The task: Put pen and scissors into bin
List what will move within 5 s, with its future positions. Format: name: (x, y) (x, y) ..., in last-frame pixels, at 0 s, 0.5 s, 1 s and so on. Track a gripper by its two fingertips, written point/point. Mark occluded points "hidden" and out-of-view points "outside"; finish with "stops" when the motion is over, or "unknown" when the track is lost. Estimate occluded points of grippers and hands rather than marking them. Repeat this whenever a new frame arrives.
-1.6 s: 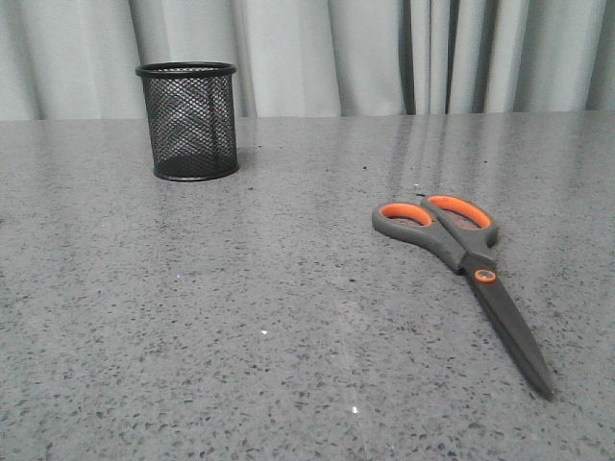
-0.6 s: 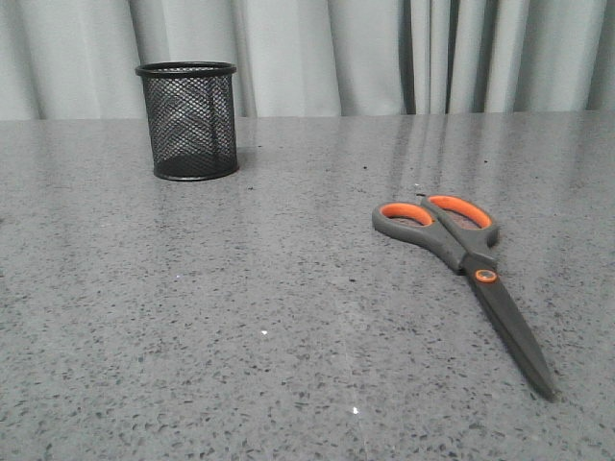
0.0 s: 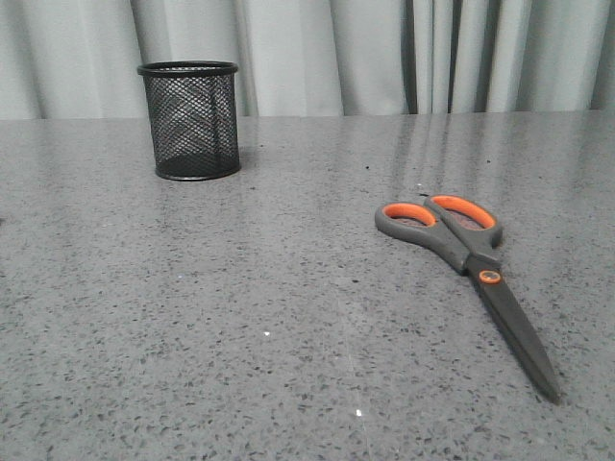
pink pen: hidden hidden hidden hidden hidden hidden hidden (10, 186) hidden (193, 15) (198, 55)
robot's left gripper: outside outside outside outside outside outside outside (22, 129)/(19, 136) outside outside (197, 7)/(202, 5)

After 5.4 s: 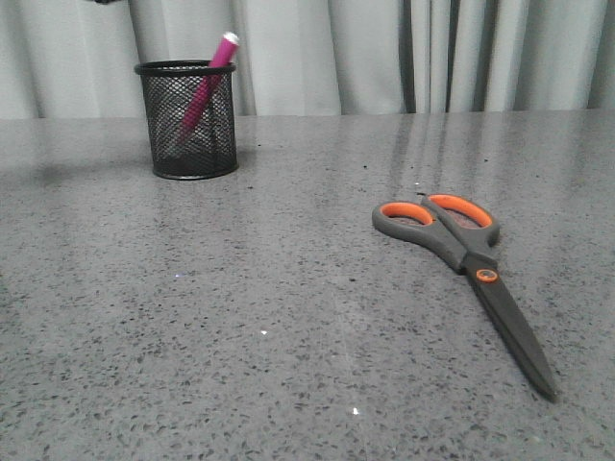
gray and orange scissors: (469, 261) (469, 261) (469, 261) (469, 261) (469, 261) (465, 260) (383, 117) hidden hidden (193, 40) (186, 53)
robot's right gripper: outside outside (482, 127)/(549, 130) (432, 203)/(507, 194) (425, 271)/(499, 258) (427, 276)/(485, 265) (388, 196)/(418, 192) outside outside (166, 6)/(189, 9) outside/(200, 3)

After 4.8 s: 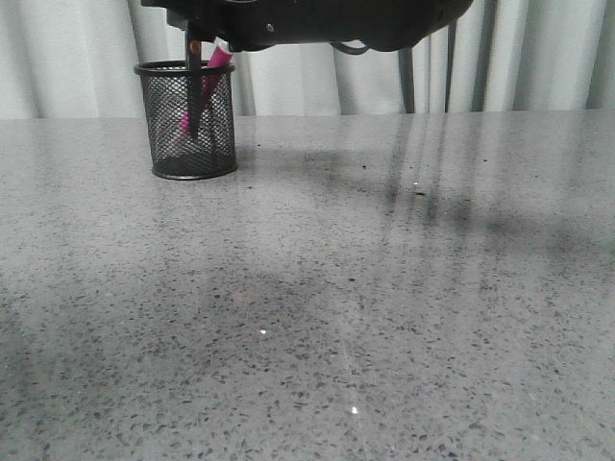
gray and orange scissors: (194, 44) (175, 66) stops
black mesh pen cup: (190, 121) (202, 118) stops
robot's right gripper: (160, 9)/(197, 14) outside outside outside stops

